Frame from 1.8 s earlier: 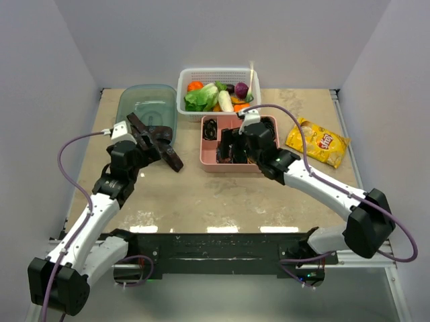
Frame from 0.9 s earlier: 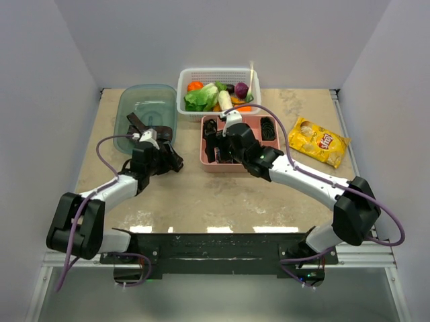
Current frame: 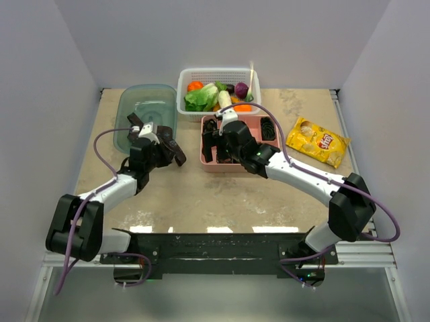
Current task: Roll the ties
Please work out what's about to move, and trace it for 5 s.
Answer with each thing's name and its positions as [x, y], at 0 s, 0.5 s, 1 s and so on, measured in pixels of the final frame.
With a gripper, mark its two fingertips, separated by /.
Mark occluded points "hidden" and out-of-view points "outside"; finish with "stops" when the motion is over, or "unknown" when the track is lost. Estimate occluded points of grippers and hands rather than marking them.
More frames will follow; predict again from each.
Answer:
dark patterned tie: [159, 139] [161, 140] [161, 143] [162, 145] [163, 144] [164, 144] [173, 138] [200, 128] [199, 134] stops
robot's left gripper: [174, 153]/[174, 152] [172, 149]/[172, 149] [172, 160]/[172, 160] [174, 159]/[174, 159] [177, 159]/[177, 159] [179, 154]/[179, 154] [164, 138]/[180, 142] [178, 131]/[192, 134] [203, 122]/[213, 128] [212, 122]/[219, 125] [217, 121]/[217, 121]
robot's right gripper: [203, 151]/[224, 144] [182, 149]/[201, 140] [170, 160]/[182, 150] [173, 169]/[178, 158] [176, 167]/[179, 158] [175, 165]/[176, 164] [182, 152]/[182, 152] [212, 111]/[212, 111] stops

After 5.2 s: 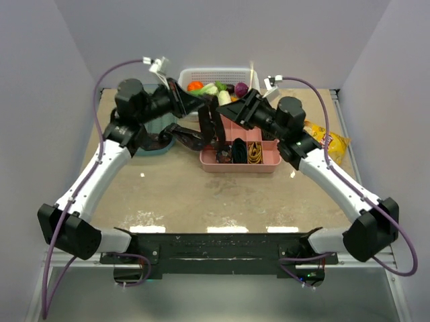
dark patterned tie: [198, 131] [185, 103] [191, 140] [175, 189] [162, 203] [161, 203] [163, 201] [181, 199] [213, 196] [228, 194] [229, 194]
robot's left gripper: [205, 100]/[205, 100] [208, 45]/[208, 45] [192, 110]/[192, 110] [168, 165]/[168, 166] [139, 182]/[139, 182] [143, 178]/[144, 178] [147, 174]/[147, 174] [147, 172]/[147, 172] [174, 164]/[175, 165] [194, 159]/[194, 159] [181, 164]/[181, 164]
robot's right gripper: [218, 108]/[225, 113] [231, 120]/[242, 126] [225, 138]/[235, 145] [184, 167]/[198, 168] [178, 188]/[190, 183] [181, 190]/[189, 186] [179, 182]/[179, 182] [196, 194]/[196, 194] [244, 198]/[244, 198] [274, 187]/[274, 187] [257, 184]/[264, 185]

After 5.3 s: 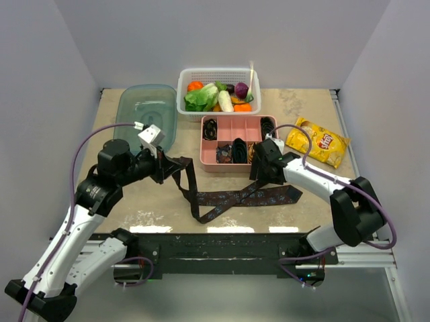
robot's left gripper: [181, 164]/[181, 164] [181, 165]/[181, 166] [177, 165]/[177, 165] [165, 171]/[165, 171] [151, 177]/[151, 177] [149, 183]/[150, 183] [148, 183]/[148, 183] [142, 188]/[142, 188] stops
robot's right gripper: [254, 178]/[272, 181] [262, 181]/[262, 182] [276, 182]/[276, 182] [292, 186]/[292, 186] [299, 188]/[299, 188] [292, 189]/[302, 196] [264, 173]/[281, 178] [222, 186]/[235, 183] [224, 195]/[233, 192] [232, 198]/[233, 198] [243, 196]/[243, 196]

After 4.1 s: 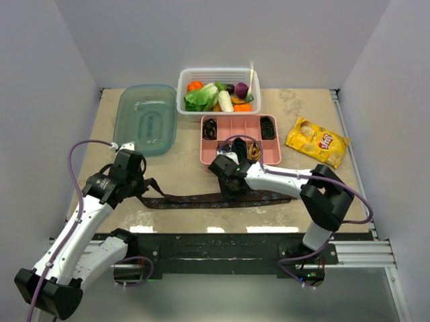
dark patterned tie: [223, 199] [225, 197] [228, 196] [230, 196] [232, 195] [232, 194] [233, 193] [233, 194] [234, 195] stops
robot's left gripper: [142, 187]/[142, 187] [142, 187]/[142, 187] [142, 188]/[142, 188] [144, 189]/[145, 188] [147, 188]/[147, 188] [144, 192]/[144, 192] [147, 190]/[147, 190] [149, 186]/[150, 186] [146, 192]/[153, 191] [147, 191]/[162, 189] [160, 190]/[160, 190]
robot's right gripper: [227, 197]/[235, 195] [233, 198]/[233, 198] [245, 196]/[245, 196] [255, 195]/[255, 195] [259, 193]/[259, 193] [260, 193]/[260, 193] [264, 192]/[264, 192] [248, 187]/[266, 185] [218, 200]/[225, 196] [217, 202]/[218, 201] [218, 202]/[218, 202]

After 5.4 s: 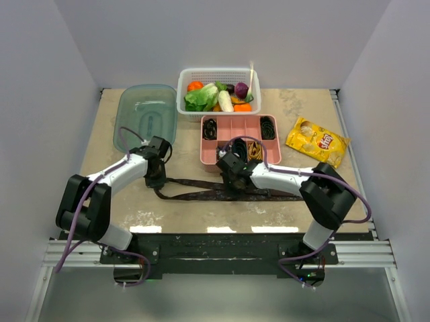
robot's left gripper: [160, 187]/[160, 187] [156, 191]/[156, 191] [152, 190]/[152, 190] [153, 180]/[157, 178] [160, 188]/[160, 188] [165, 202]/[165, 202] [167, 199]/[167, 199] [168, 198]/[168, 198] [169, 197]/[169, 197] [167, 197]/[167, 197] [166, 180]/[168, 179]
robot's right gripper: [230, 197]/[230, 197] [235, 195]/[235, 195] [236, 195]/[236, 195] [232, 196]/[232, 196] [194, 188]/[194, 188] [182, 190]/[182, 190] [169, 191]/[181, 182] [172, 194]/[185, 182] [176, 199]/[187, 187] [177, 200]/[188, 187] [176, 186]/[188, 175]

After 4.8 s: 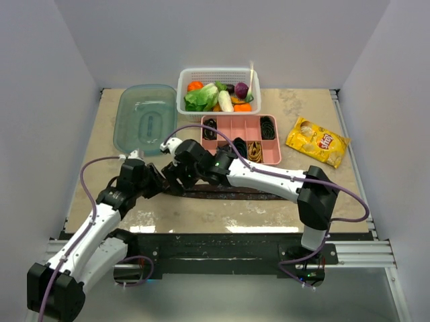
robot's left gripper: [162, 187]/[169, 183] [167, 182]/[167, 182] [167, 192]/[167, 192] [164, 181]/[166, 179] [159, 185]/[172, 178] [158, 184]/[172, 178] [158, 184]/[171, 178] [157, 186]/[171, 179] [157, 190]/[171, 183] [153, 194]/[169, 183] [147, 194]/[161, 181]
robot's right gripper: [172, 187]/[184, 175] [181, 189]/[194, 178] [185, 199]/[197, 188] [188, 199]/[201, 185] [216, 204]/[231, 188] [219, 202]/[234, 188] [226, 195]/[229, 192] [222, 199]/[236, 185] [206, 197]/[221, 181] [188, 207]/[200, 190] [183, 201]/[196, 185]

